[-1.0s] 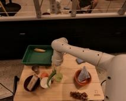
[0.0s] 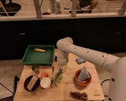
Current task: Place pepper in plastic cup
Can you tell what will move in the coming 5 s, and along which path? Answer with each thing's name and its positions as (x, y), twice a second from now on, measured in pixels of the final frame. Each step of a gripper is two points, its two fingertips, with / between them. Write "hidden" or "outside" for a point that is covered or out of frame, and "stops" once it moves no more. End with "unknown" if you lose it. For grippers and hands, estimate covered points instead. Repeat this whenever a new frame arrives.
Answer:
robot's right gripper: (61, 72)/(60, 72) (62, 71)/(61, 71) (63, 72)/(59, 69) (65, 75)/(56, 67) (65, 76)/(55, 68) (64, 76)/(54, 68) (65, 76)/(55, 68) (66, 75)/(55, 68) stops

